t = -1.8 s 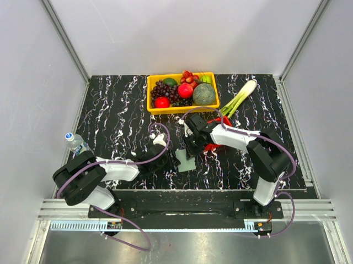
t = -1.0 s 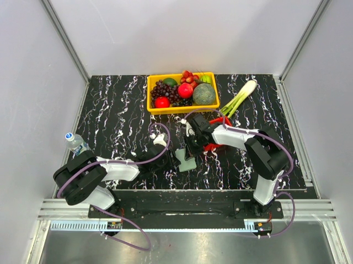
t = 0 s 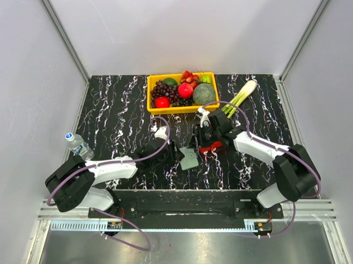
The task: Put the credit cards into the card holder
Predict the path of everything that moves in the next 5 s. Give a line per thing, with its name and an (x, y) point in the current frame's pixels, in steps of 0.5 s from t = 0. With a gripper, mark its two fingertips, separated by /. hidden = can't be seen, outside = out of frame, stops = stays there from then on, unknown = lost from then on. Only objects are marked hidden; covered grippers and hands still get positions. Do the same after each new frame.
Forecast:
robot's left gripper: (176, 155)/(183, 155) (185, 152)/(190, 152) (187, 156)/(191, 155) (188, 154)/(192, 154) stops
robot's right gripper: (188, 147)/(193, 146) (201, 152)/(202, 152) (201, 151)/(202, 151) (201, 152)/(202, 152) (201, 153)/(201, 152) (200, 154)/(201, 154) stops

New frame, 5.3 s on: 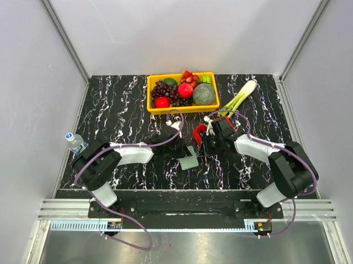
pale green card holder: (188, 158) (188, 158) (188, 158) (188, 158) (188, 158) (188, 157) (188, 156) (187, 156) (181, 155) (169, 152) (169, 152)
robot's left gripper: (190, 154)/(190, 154) (189, 155)/(189, 155) (189, 155)/(189, 155) (188, 155)/(188, 155) (189, 154)/(189, 154) (189, 153)/(189, 153) (189, 153)/(189, 153) (188, 153)/(188, 153) (178, 151)/(186, 150) (163, 143)/(179, 142) (151, 150)/(168, 149)
robot's right gripper: (198, 155)/(200, 155) (194, 155)/(195, 154) (192, 156)/(192, 156) (192, 157)/(192, 157) (191, 155)/(191, 155) (191, 154)/(191, 154) (191, 153)/(191, 153) (191, 153)/(191, 153) (189, 151)/(192, 150) (206, 129)/(218, 129) (214, 126)/(227, 127)

